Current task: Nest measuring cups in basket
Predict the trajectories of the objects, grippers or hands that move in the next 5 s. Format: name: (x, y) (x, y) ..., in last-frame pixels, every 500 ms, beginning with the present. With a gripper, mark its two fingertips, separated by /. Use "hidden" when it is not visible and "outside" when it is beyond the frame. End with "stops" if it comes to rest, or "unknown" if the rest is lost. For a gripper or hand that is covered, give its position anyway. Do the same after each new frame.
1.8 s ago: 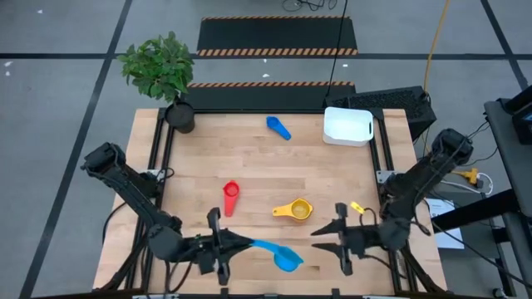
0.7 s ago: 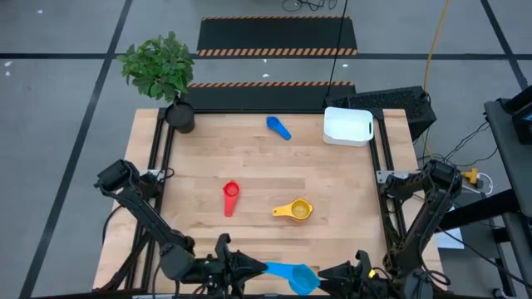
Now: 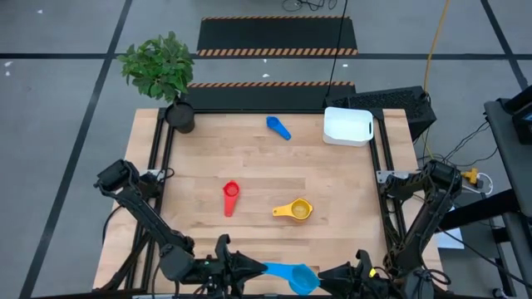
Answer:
light blue measuring cup: (297, 277) (297, 277) (297, 277) (301, 279) (308, 285) (315, 280) (314, 265) (309, 259) (308, 252) (306, 246) (305, 241)
robot's left gripper: (268, 270)/(268, 270) (268, 269)/(268, 270) (270, 266)/(271, 268) (264, 260)/(266, 270) (247, 228)/(252, 240) (233, 214)/(240, 223) (249, 244)/(252, 254) (274, 252)/(274, 263) (278, 245)/(279, 262) (280, 238)/(282, 250) (279, 231)/(281, 242)
robot's right gripper: (316, 281)/(318, 274) (317, 280)/(318, 276) (318, 278)/(318, 278) (329, 283)/(329, 283) (338, 290)/(338, 290) (338, 287)/(338, 287) (341, 261)/(341, 261) (329, 253)/(329, 253) (328, 245)/(328, 245) (327, 241)/(327, 241) (324, 233)/(324, 233)

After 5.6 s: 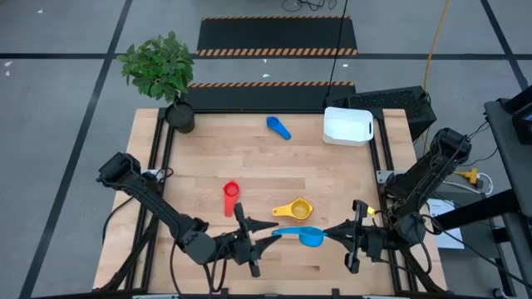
light blue measuring cup: (303, 235) (303, 234) (301, 229) (296, 221) (289, 213) (284, 207) (287, 206) (293, 207) stops
robot's left gripper: (279, 224)/(282, 235) (281, 229)/(281, 230) (280, 230)/(280, 230) (278, 218)/(278, 218) (273, 208)/(273, 208) (267, 207)/(267, 207) (276, 207)/(275, 207) (279, 205)/(279, 205) (281, 204)/(281, 204) stops
robot's right gripper: (324, 233)/(324, 233) (324, 233)/(324, 232) (328, 222)/(332, 213) (337, 216)/(343, 205) (342, 209)/(347, 198) (334, 194)/(340, 183) (335, 178)/(341, 169) stops

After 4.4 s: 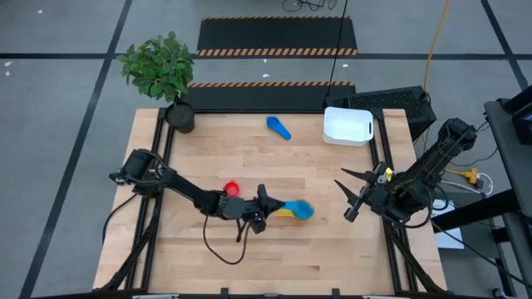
robot's left gripper: (285, 205)/(285, 205) (285, 202)/(284, 204) (285, 200)/(284, 206) (284, 194)/(283, 203) (280, 196)/(277, 207) (278, 198)/(275, 209) (273, 175)/(273, 186) (275, 180)/(275, 191) (277, 186)/(276, 197) (278, 186)/(277, 197) (279, 193)/(277, 204)

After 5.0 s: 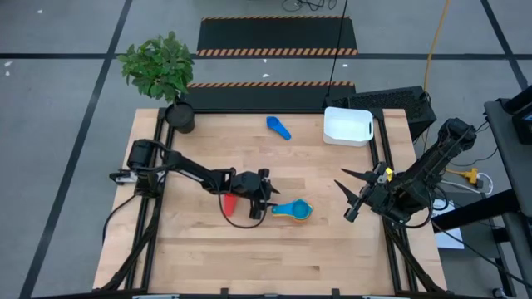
robot's left gripper: (279, 193)/(277, 204) (280, 196)/(277, 207) (279, 194)/(278, 205) (275, 192)/(274, 204) (265, 187)/(266, 198) (249, 190)/(253, 200) (225, 200)/(232, 207) (219, 204)/(228, 209) (225, 205)/(233, 211) (226, 200)/(238, 210) (228, 195)/(237, 203)
robot's right gripper: (335, 179)/(341, 169) (335, 179)/(341, 169) (335, 179)/(341, 169) (335, 179)/(341, 169) (336, 177)/(343, 167) (337, 175)/(343, 164) (336, 173)/(342, 162) (336, 165)/(343, 154) stops

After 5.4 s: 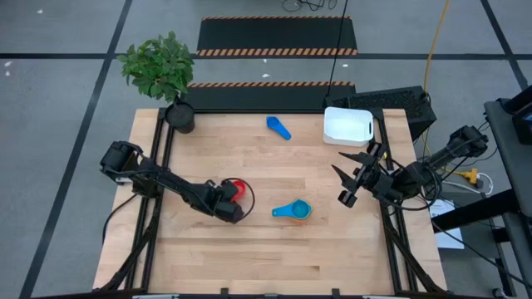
red measuring cup: (235, 194) (237, 197) (244, 200) (252, 201) (254, 206) (254, 211) (253, 213) (253, 214) (252, 214) (251, 214) (262, 208)
robot's left gripper: (228, 196)/(235, 203) (228, 199)/(233, 205) (236, 203)/(240, 210) (248, 203)/(250, 211) (249, 212)/(248, 221) (249, 214)/(247, 224) (248, 215)/(246, 224) (248, 215)/(246, 224) (247, 215)/(245, 224) (249, 213)/(246, 226) (250, 205)/(247, 221)
robot's right gripper: (333, 163)/(339, 152) (333, 163)/(339, 152) (332, 164)/(338, 153) (315, 192)/(319, 182) (289, 215)/(290, 207) (270, 219)/(269, 210) (267, 218)/(265, 209) (266, 213)/(265, 207) (265, 212)/(263, 209) (264, 211)/(264, 211) (275, 205)/(275, 205)

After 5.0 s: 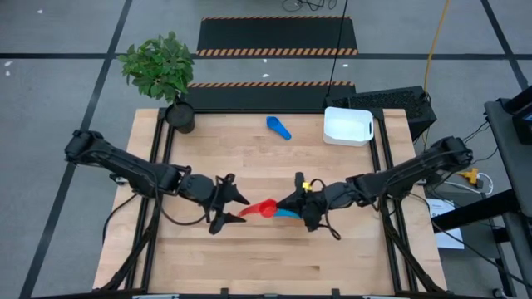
red measuring cup: (262, 208) (278, 194) (287, 178) (284, 182) (279, 185) (276, 187) (275, 184) (274, 184) (274, 186) stops
robot's left gripper: (250, 205)/(247, 221) (251, 196)/(248, 215) (248, 193)/(247, 213) (247, 179)/(252, 198) (248, 181)/(253, 194) (245, 176)/(251, 188) (247, 180)/(252, 193) (247, 179)/(252, 192) (249, 176)/(254, 188) (249, 178)/(254, 190) (251, 187)/(251, 188)
robot's right gripper: (275, 205)/(275, 205) (294, 191)/(294, 191) (305, 176)/(305, 176) (305, 179)/(305, 179) (296, 176)/(296, 176) (295, 182)/(295, 182) (294, 181)/(294, 181) (293, 180)/(293, 180) (294, 185)/(294, 185) stops

